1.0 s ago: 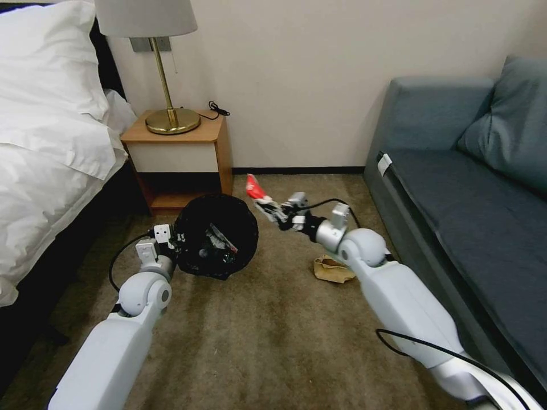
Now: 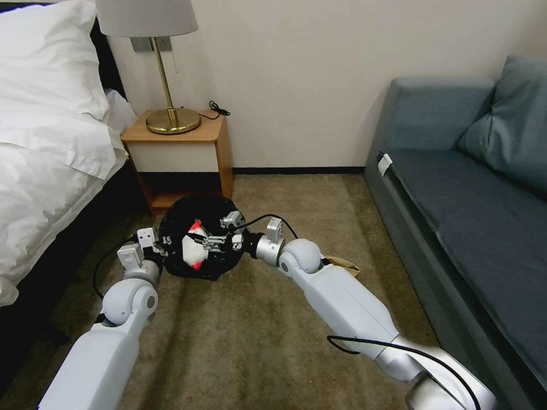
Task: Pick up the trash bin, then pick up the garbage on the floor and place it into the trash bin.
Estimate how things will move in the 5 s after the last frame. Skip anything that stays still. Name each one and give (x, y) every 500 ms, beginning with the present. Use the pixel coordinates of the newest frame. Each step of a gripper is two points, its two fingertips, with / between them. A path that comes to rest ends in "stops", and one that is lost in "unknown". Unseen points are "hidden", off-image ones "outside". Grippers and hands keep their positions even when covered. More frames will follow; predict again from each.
trash bin with black liner: (202, 237) (191, 235) (198, 238) (206, 245) (208, 243) (210, 241) (211, 241) (213, 241) (216, 242) (217, 240) (219, 236)
red and white wrapper: (195, 245) (199, 245) (203, 249) (210, 256) (212, 254) (214, 252) (215, 251) (217, 252) (220, 253) (223, 251) (226, 247)
crumpled brown paper bag: (334, 269) (334, 269) (334, 269) (334, 269) (332, 270) (331, 271) (329, 272) (326, 272) (321, 252) (295, 211) (238, 199)
robot's left gripper: (167, 232)/(168, 232) (151, 229)/(152, 229) (166, 234)/(166, 234) (170, 238)/(171, 238) (171, 237)/(172, 237) (176, 236)/(176, 235) (174, 235)/(175, 235) (178, 236)/(179, 236) (180, 236)/(181, 236) (182, 238)/(183, 238) (187, 234)/(188, 233)
robot's right gripper: (205, 219)/(189, 236) (262, 205)/(241, 219) (322, 236)/(300, 245) (344, 260)/(322, 269) (343, 268)/(322, 279) (342, 268)/(323, 282) (337, 276)/(323, 286) (334, 281)/(331, 283) (325, 267)/(325, 267) (298, 215)/(298, 216) (238, 203)/(238, 203)

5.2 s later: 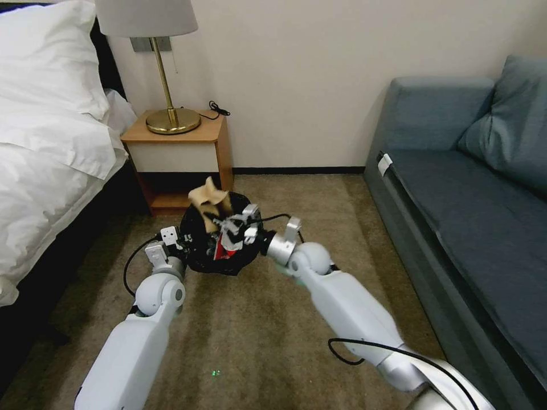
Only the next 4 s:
trash bin with black liner: (220, 233) (214, 233) (208, 233) (202, 233) stops
red and white wrapper: (227, 245) (224, 243) (221, 240) (217, 237) (214, 236) (210, 235) stops
crumpled brown paper bag: (210, 203) (208, 218) (205, 232) (203, 246) (201, 244) (199, 241) stops
robot's left gripper: (188, 231)/(189, 231) (184, 233)/(184, 232) (180, 238)/(181, 238) (176, 245)/(176, 244) (166, 255)/(167, 255) (156, 258)/(165, 249) (138, 244)/(163, 226) (120, 219)/(156, 209) (126, 204)/(163, 205)
robot's right gripper: (209, 212)/(209, 212) (212, 227)/(204, 234) (230, 200)/(209, 214) (277, 177)/(256, 185) (276, 186)/(256, 193) (274, 193)/(254, 201) (278, 192)/(259, 200) (297, 183)/(275, 186) (320, 189)/(298, 181)

